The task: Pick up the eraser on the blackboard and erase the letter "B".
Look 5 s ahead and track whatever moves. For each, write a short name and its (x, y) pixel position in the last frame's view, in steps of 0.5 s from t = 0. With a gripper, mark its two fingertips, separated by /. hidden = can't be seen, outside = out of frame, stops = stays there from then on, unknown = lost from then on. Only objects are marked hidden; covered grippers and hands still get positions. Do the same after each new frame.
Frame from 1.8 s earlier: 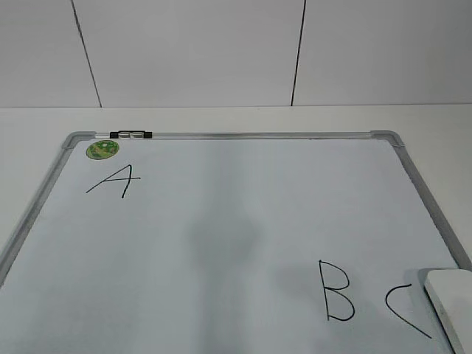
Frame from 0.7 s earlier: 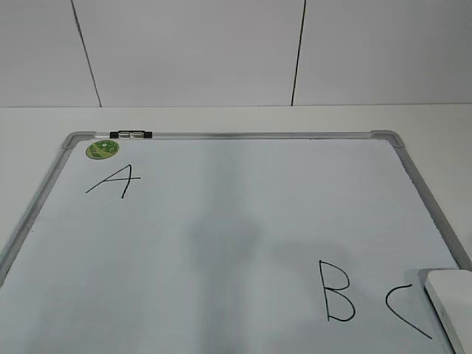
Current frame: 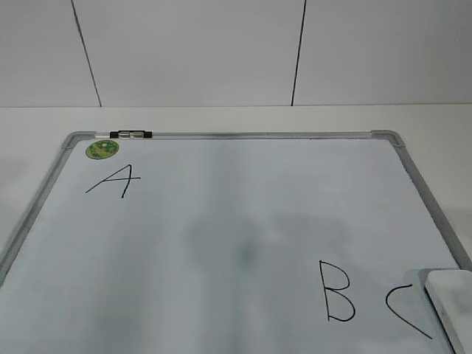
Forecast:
robot's left gripper: outside outside (28, 176)/(46, 176) (45, 191)/(62, 191) (51, 203)/(67, 203) (61, 203)/(62, 203) stops
robot's right gripper: outside outside outside outside outside outside outside (467, 319)/outside (458, 325)/outside (453, 333)/outside (457, 336)/outside

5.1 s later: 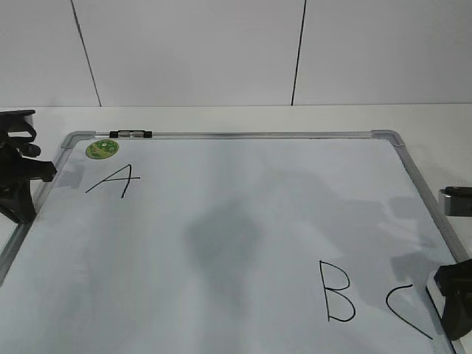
white board eraser: (468, 317) (468, 317) (469, 317) (471, 311) (450, 283) (390, 276) (357, 277) (328, 290) (297, 307) (291, 306) (326, 276)
robot's right gripper: (457, 336)/outside (457, 335)/outside (459, 336)/outside (465, 328)/outside (446, 286)/outside (360, 271)/(409, 266) (326, 273)/(371, 268) (321, 280)/(365, 275) (265, 313)/(309, 302) (263, 311)/(307, 302) (305, 272)/(349, 271)

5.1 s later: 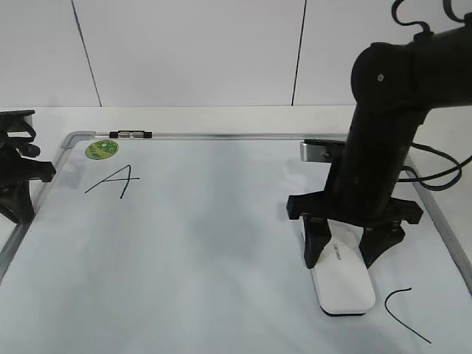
white board eraser: (338, 267) (345, 263) (329, 270) (304, 281) (278, 292) (300, 276) (338, 253) (359, 233) (388, 212) (413, 202) (422, 200)
robot's right gripper: (315, 265)/(359, 266) (324, 259)/(367, 261) (289, 276)/(331, 269) (230, 287)/(273, 275) (243, 297)/(284, 281) (259, 286)/(301, 275) (317, 253)/(358, 249) (331, 237)/(371, 234) (364, 206)/(404, 202) (396, 200)/(437, 199) (400, 199)/(440, 199)

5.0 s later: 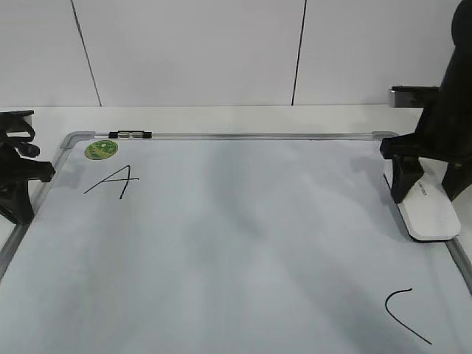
white board eraser: (422, 200) (419, 206) (415, 214) stops
robot's left gripper: (60, 206)/(61, 206) (60, 206)/(61, 206) (60, 207)/(61, 207) (60, 207)/(61, 207) (60, 207)/(61, 207) (60, 207)/(61, 207) (49, 209)/(67, 209) (19, 203)/(38, 204) outside outside outside
robot's right gripper: (400, 199)/(440, 199) (398, 204)/(437, 204) (395, 211)/(434, 212) (395, 211)/(434, 212) (390, 207)/(439, 208) (410, 144)/(462, 146) (448, 77)/outside outside outside outside outside

